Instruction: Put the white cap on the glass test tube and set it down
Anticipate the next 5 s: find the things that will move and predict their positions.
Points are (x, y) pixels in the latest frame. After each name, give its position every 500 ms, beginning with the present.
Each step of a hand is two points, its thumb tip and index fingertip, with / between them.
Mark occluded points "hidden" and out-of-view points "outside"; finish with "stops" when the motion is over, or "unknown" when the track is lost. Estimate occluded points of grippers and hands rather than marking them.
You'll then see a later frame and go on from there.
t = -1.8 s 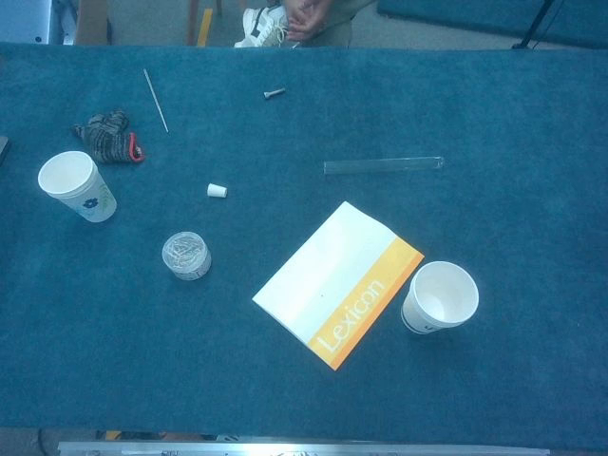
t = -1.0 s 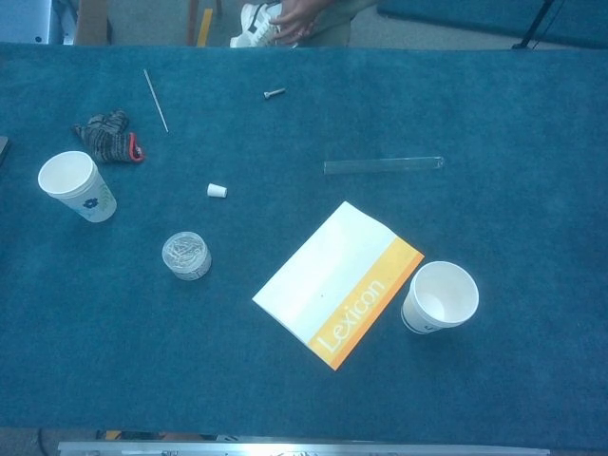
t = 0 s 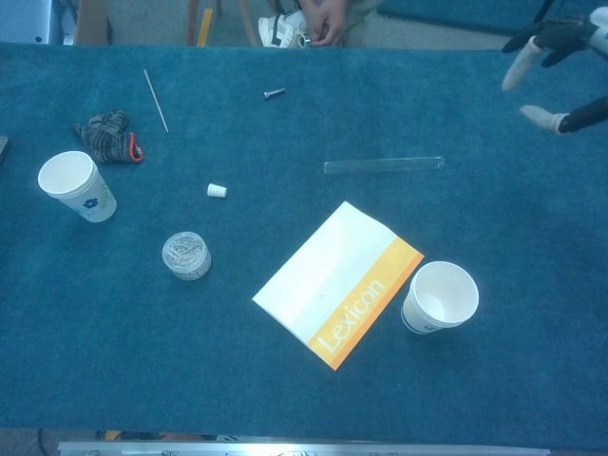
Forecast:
glass test tube: (384, 165) (384, 165) (384, 165) (384, 165) (384, 165) (384, 165) (384, 169) (382, 149) (394, 112) (407, 82) (413, 75)
left robot hand: outside outside outside outside outside outside outside outside outside (77, 130)/(97, 130) (140, 156)/(146, 151)
right robot hand: (523, 110)/(506, 87) (436, 132)/(425, 107) (389, 153)/(378, 132) (378, 163)/(366, 143) (376, 170)/(365, 151) (387, 172)/(377, 155) (384, 177)/(377, 162) (382, 158)/(377, 143) (394, 122)/(391, 105) (407, 93)/(405, 75) (414, 87)/(412, 69)

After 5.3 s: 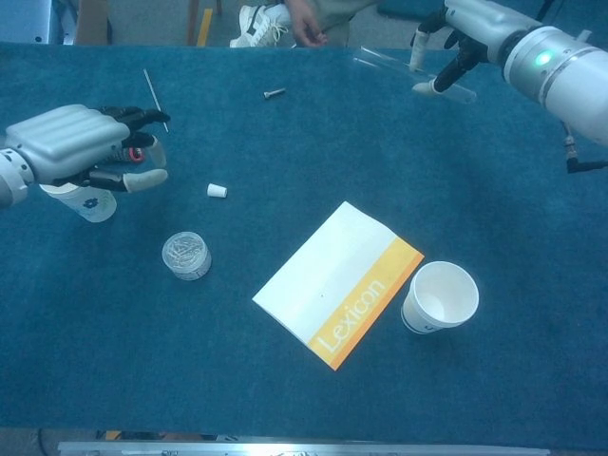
glass test tube: (415, 76) (418, 76) (423, 76) (428, 74) (433, 71) (435, 71) (439, 68) (447, 65) (453, 63) (455, 61) (449, 63)
white cap: (217, 191) (217, 191) (217, 191) (217, 191) (217, 191) (217, 191) (219, 192) (223, 192) (227, 192) stops
left robot hand: (164, 174)/(161, 164) (181, 182)/(173, 171) (199, 196)/(186, 182) (209, 202)/(195, 188) (219, 201)/(205, 187) (219, 201)/(205, 187) (225, 202)/(208, 190) (236, 200)/(215, 192) (245, 201)/(221, 191) (247, 199)/(230, 184) (233, 201)/(225, 169)
right robot hand: (416, 87)/(413, 69) (418, 87)/(417, 69) (422, 89)/(422, 70) (428, 86)/(427, 68) (433, 85)/(432, 66) (435, 85)/(434, 66) (439, 82)/(438, 64) (447, 78)/(446, 61) (451, 76)/(451, 58) (453, 75)/(453, 57) (447, 78)/(447, 59)

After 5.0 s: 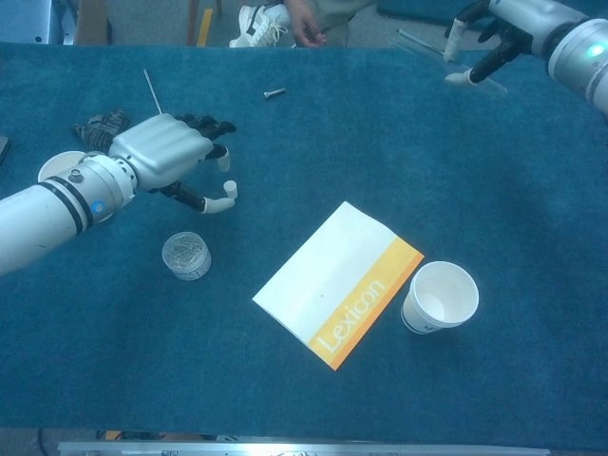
glass test tube: (449, 63) (452, 66) (455, 67) (456, 68) (457, 70) (458, 71) (456, 74) (435, 88) (386, 108) (332, 127) (297, 134)
white cap: (231, 189) (231, 189) (231, 189) (231, 189) (231, 189) (233, 190) (232, 179) (208, 150) (172, 116) (144, 85) (154, 71)
left robot hand: (233, 201)/(225, 169) (224, 201)/(234, 172) (228, 199)/(235, 175) (231, 197)/(236, 179) (232, 195)/(236, 181) (233, 195)/(236, 181) (231, 184)/(235, 170) (205, 156)/(209, 138) (169, 123)/(173, 106) (140, 92)/(144, 75) (148, 78)/(152, 58)
right robot hand: (447, 78)/(447, 59) (450, 80)/(450, 61) (453, 81)/(453, 62) (455, 82)/(455, 63) (456, 83)/(456, 64) (457, 84)/(457, 65) (455, 89)/(455, 70) (436, 102)/(435, 83) (388, 124)/(387, 104) (336, 145)/(334, 124) (301, 151)/(300, 131)

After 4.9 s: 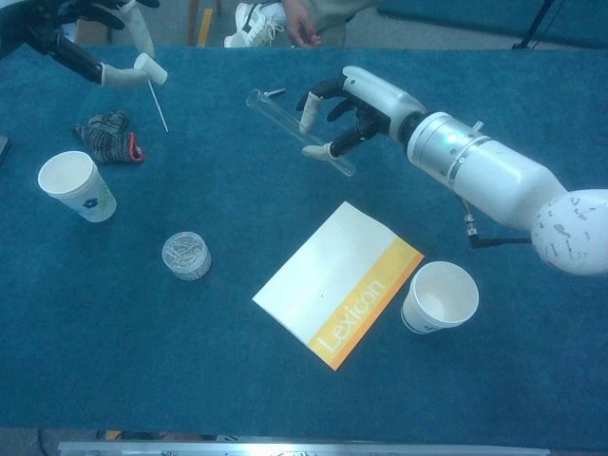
glass test tube: (301, 133) (281, 136) (262, 137) (252, 139) (245, 139) (244, 142) (242, 141) (239, 141) (252, 139) (279, 165) (272, 185)
white cap: (151, 69) (168, 78) (170, 78) (173, 84) (183, 90) (183, 93) (189, 99) (189, 100) (179, 112) (205, 167) (204, 204)
left robot hand: (144, 77)/(148, 56) (164, 85)/(166, 65) (166, 85)/(168, 65) (170, 90)/(172, 71) (180, 96)/(181, 77) (180, 99)/(181, 80) (185, 105)/(187, 86) (188, 109)/(189, 89) (179, 82)/(193, 44) (122, 64)/(133, 14) (89, 57)/(94, 2)
right robot hand: (305, 151)/(304, 130) (284, 153)/(284, 134) (265, 155)/(266, 136) (255, 157)/(256, 138) (249, 156)/(250, 137) (247, 160)/(248, 141) (246, 159)/(246, 140) (242, 157)/(243, 139) (253, 151)/(253, 133) (279, 174)/(277, 156) (268, 195)/(265, 177)

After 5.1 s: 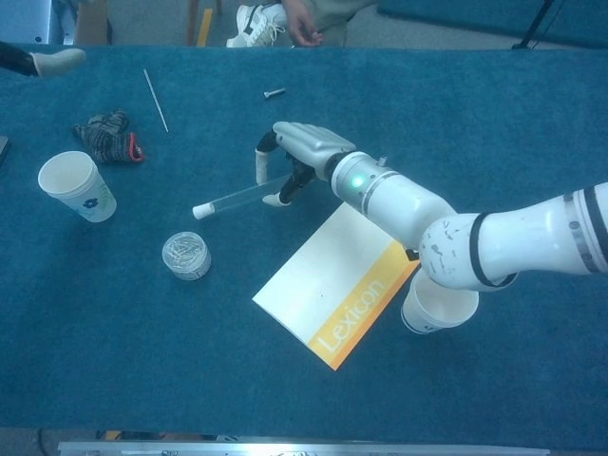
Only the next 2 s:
left robot hand: (83, 56)/(87, 0) (72, 51)/(76, 0) (75, 55)/(76, 0) (41, 72)/(40, 5) outside
right robot hand: (265, 199)/(261, 181) (265, 203)/(256, 184) (288, 182)/(266, 143) (411, 107)/(393, 73) (561, 109)/(546, 74)
human hand: (319, 39)/(312, 45) outside outside (268, 27)/(275, 34) (271, 29)/(277, 37)

